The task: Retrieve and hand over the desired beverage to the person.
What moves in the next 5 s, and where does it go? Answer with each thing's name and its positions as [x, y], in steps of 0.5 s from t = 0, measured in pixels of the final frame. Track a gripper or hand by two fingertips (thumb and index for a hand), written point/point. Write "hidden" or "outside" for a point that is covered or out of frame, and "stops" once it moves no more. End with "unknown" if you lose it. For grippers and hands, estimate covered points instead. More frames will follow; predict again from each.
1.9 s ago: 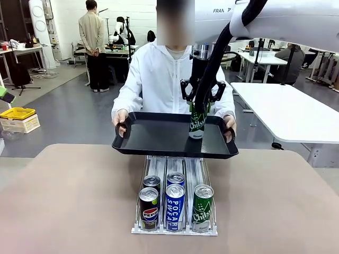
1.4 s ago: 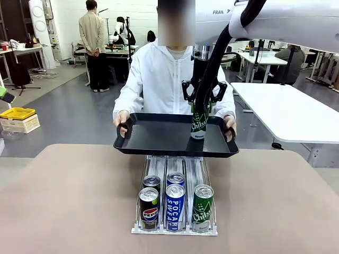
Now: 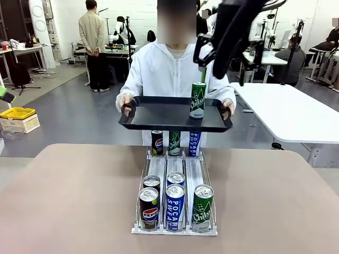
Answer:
black serving tray: [175, 114] [174, 101] [176, 105] [175, 109] stops
green Chilsung can: [198, 100] [194, 89] [193, 95] [192, 99] stops
black Pepsi can: [157, 142] [157, 142] [157, 142] [157, 142] [157, 142] [157, 142] [157, 142] [157, 142] [157, 142] [158, 131] [156, 95]
hand on the left: [127, 102]/[130, 110] [132, 91]/[135, 98] [138, 96]/[140, 102] [137, 100]/[139, 106] [136, 103]/[138, 109] [144, 107]/[141, 113] [155, 111]/[146, 117] [166, 122]/[150, 126] [163, 131]/[150, 133] [165, 121]/[151, 123] [164, 83]/[148, 84]
hand on the right: [225, 106]/[224, 114] [217, 93]/[215, 101] [215, 98]/[213, 106] [212, 103]/[211, 110] stops
robot's right gripper: [239, 87]/[204, 83] [266, 133]/[227, 128] [266, 132]/[226, 127] [266, 132]/[227, 126] [266, 132]/[226, 126] [266, 132]/[226, 126] [269, 127]/[231, 123] [326, 97]/[309, 90] outside/[333, 82] outside outside

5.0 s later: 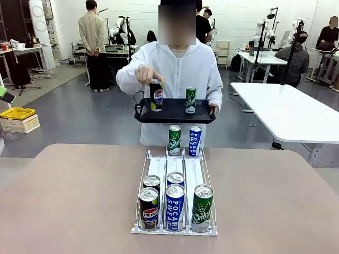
black Pepsi can: [156, 95] [157, 106] [158, 117] [158, 128] [158, 138] [157, 142] stops
hand on the left: [164, 83]/[148, 84] [164, 95]/[149, 96] [165, 107]/[150, 109] [159, 112]/[146, 116] [149, 112]/[140, 121] [133, 107]/[136, 113] [132, 107]/[135, 113] [133, 105]/[135, 112] [133, 103]/[136, 110] stops
robot's left gripper: [8, 97]/[17, 103] [8, 97]/[17, 103] [8, 97]/[17, 103] [8, 97]/[17, 103] [8, 97]/[17, 103] [8, 97]/[17, 103] [8, 97]/[18, 103] [30, 116]/[41, 109] [75, 160]/[68, 149] [99, 170]/[78, 163] [100, 173]/[79, 165]

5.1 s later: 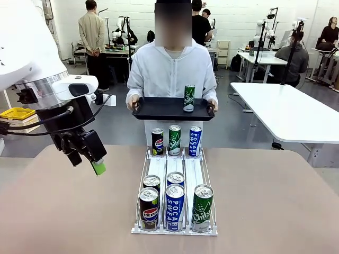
robot's left gripper: [100, 173]/[79, 165] [105, 177]/[82, 168] [133, 205]/[98, 194] [146, 213]/[110, 203] [161, 211]/[125, 205] [166, 210]/[131, 206] [166, 209]/[131, 205] [165, 208]/[130, 205] [164, 204]/[130, 202] [164, 201]/[131, 200] [161, 200]/[130, 197]

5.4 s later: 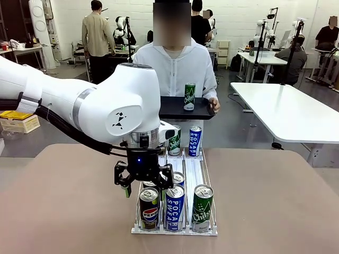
black Pepsi can: [149, 209] [149, 209] [149, 209] [149, 209] [149, 209] [149, 209] [147, 208] [147, 208] [147, 208] [144, 198] [128, 155]
black Pepsi can: [151, 195] [151, 195] [151, 195] [151, 195] [151, 195] [151, 195] [151, 195] [151, 195] [151, 195] [151, 201] [150, 207]
robot's left gripper: [162, 199]/[131, 196] [162, 201]/[131, 198] [161, 199]/[131, 196] [161, 198]/[130, 196] [160, 199]/[129, 196] [159, 200]/[129, 198] [146, 203]/[143, 203] [155, 202]/[136, 201] [155, 202]/[137, 201] [154, 191]/[134, 191] [135, 139]/[110, 142]

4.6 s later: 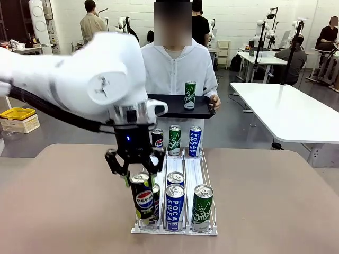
black serving tray: [174, 106] [174, 106] [174, 111] [173, 118] [173, 123] [172, 126] [172, 129] stops
green Chilsung can: [190, 96] [190, 95] [192, 99] [194, 104] [195, 108] [195, 111] [194, 114] stops
black Pepsi can: [142, 195] [124, 145] [122, 135] [124, 135] [125, 135] [125, 135] [125, 135] [130, 130] [146, 109] [155, 120] [157, 125]
hand on the left: outside [133, 96]/[137, 103] [129, 100]/[132, 108] [123, 105]/[127, 114] [120, 109]/[124, 118] [118, 114]/[123, 122] [116, 118]/[122, 125] stops
hand on the right: [214, 100]/[211, 105] [214, 99]/[212, 105] [218, 103]/[216, 111] [221, 108]/[221, 118] [223, 112]/[223, 123] [222, 115]/[223, 126] [222, 118]/[223, 129] [223, 118]/[224, 129] stops
robot's left gripper: [152, 185]/[131, 186] [132, 129]/[106, 132] [134, 124]/[109, 124] [135, 124]/[110, 123] [135, 124]/[110, 123] [135, 124]/[110, 123] [135, 124]/[110, 123] [137, 122]/[112, 122] [155, 92]/[133, 93] [165, 113]/[147, 112] [170, 122]/[153, 120]

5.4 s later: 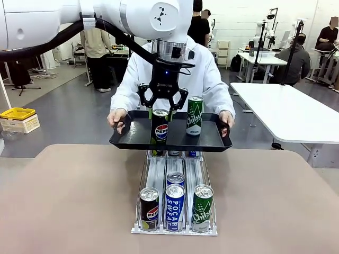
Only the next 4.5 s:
black serving tray: [171, 131] [172, 132] [173, 128] [178, 116] [191, 105] [211, 100] [225, 97] [238, 99] [250, 101] [267, 105]
green Chilsung can: [194, 116] [196, 117] [196, 113] [199, 102] [208, 91] [223, 86] [235, 84] [242, 86] [249, 87] [261, 92]
black Pepsi can: [159, 129] [161, 130] [162, 126] [169, 113] [188, 100] [217, 96] [238, 92] [252, 94] [267, 95] [283, 99]
hand on the left: [116, 120]/[121, 125] [118, 121]/[123, 126] [119, 117]/[125, 122] [125, 106]/[130, 111] [143, 98]/[147, 104] [172, 98]/[176, 107] [201, 97]/[205, 106] [228, 103]/[229, 110] [254, 108]/[252, 113] [276, 114]/[274, 118]
hand on the right: [225, 121]/[224, 131] [225, 122]/[224, 132] [226, 119]/[224, 128] [225, 107]/[225, 117] [226, 94]/[229, 103] [232, 88]/[236, 96] [240, 87]/[243, 91] [242, 87]/[242, 91] [244, 88]/[241, 91] [253, 92]/[251, 95]
robot's left gripper: [169, 121]/[152, 119] [173, 119]/[150, 118] [176, 117]/[148, 115] [171, 114]/[141, 112] [141, 127]/[107, 120] [128, 147]/[97, 139] [130, 144]/[97, 135] [129, 144]/[97, 135] [124, 136]/[95, 129] [79, 107]/[76, 109]

